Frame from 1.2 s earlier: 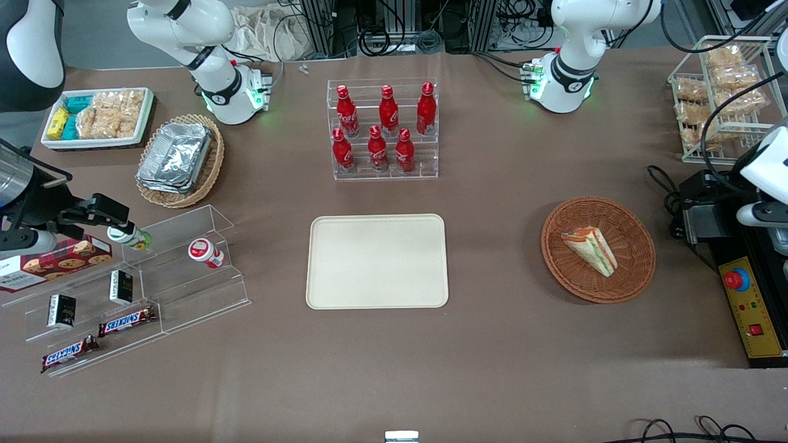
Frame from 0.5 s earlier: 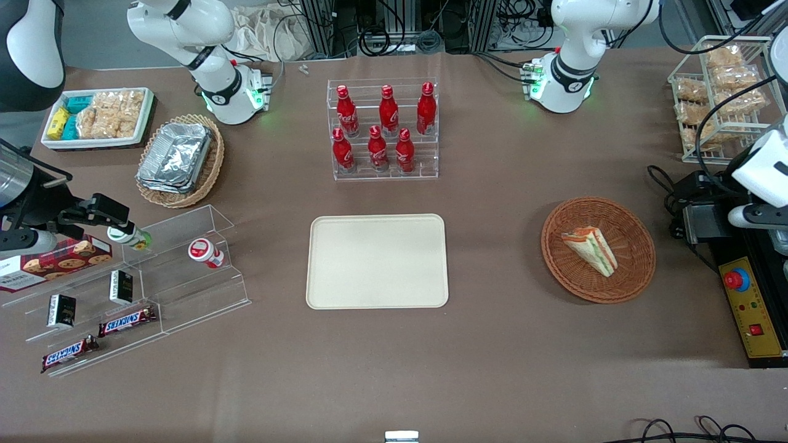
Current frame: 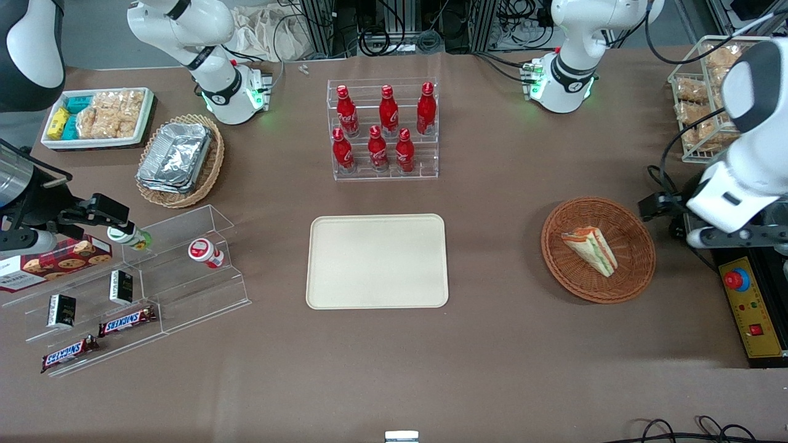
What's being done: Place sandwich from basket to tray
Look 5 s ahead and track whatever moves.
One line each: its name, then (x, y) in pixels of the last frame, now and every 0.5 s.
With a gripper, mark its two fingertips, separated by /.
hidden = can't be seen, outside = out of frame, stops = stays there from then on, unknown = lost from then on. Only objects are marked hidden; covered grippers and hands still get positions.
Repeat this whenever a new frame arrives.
wrapped triangular sandwich: (591, 250) (591, 250) (591, 250) (591, 250) (591, 250) (596, 245) (608, 225) (589, 212) (522, 221) (464, 240) (441, 250)
gripper: (645, 219)/(694, 217) (612, 232)/(651, 221) (587, 243)/(618, 226) (585, 256)/(613, 236) (583, 258)/(606, 239) (591, 253)/(597, 247) (624, 220)/(631, 214) (590, 208)/(596, 205) (516, 212)/(523, 211) (456, 221)/(463, 222) (432, 242)/(438, 242)

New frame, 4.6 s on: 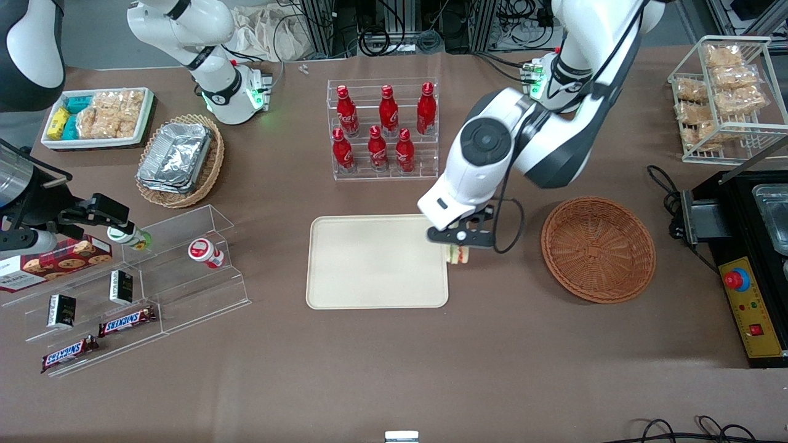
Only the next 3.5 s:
wrapped triangular sandwich: (458, 242) (438, 252) (427, 257) stops
gripper: (451, 224)/(457, 225) (430, 243)/(435, 243) (421, 250)/(434, 252) (433, 244)/(469, 247) (513, 223)/(557, 227) (632, 194)/(686, 197) (652, 190)/(706, 191) (668, 192)/(722, 190)

